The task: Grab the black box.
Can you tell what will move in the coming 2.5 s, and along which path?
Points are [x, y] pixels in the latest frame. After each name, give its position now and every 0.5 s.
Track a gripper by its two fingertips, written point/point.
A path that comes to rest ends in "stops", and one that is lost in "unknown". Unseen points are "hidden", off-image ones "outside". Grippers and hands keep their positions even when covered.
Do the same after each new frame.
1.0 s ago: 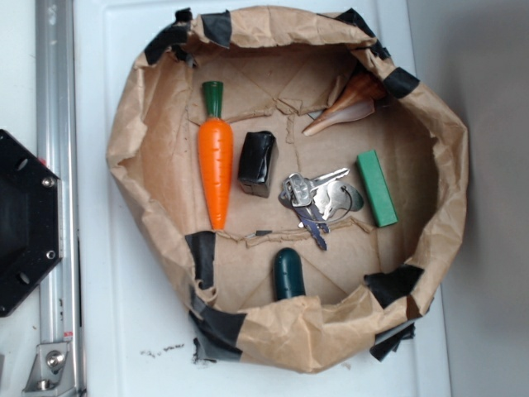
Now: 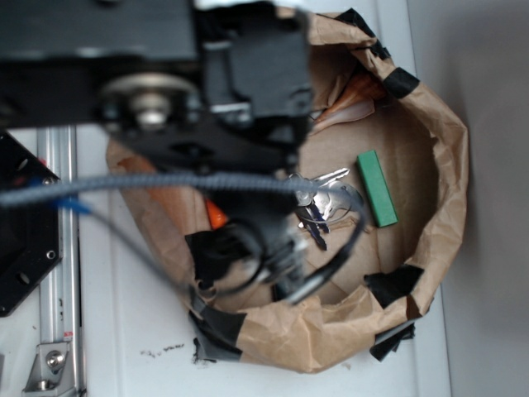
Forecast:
black box: hidden [257, 163] [257, 163] [258, 164] [259, 141] [260, 117]
black robot gripper: [207, 197]/[273, 236] [207, 153]/[272, 182] [207, 149]/[269, 175] [222, 150]/[279, 170] [234, 131]/[279, 146] [243, 111]/[276, 124]

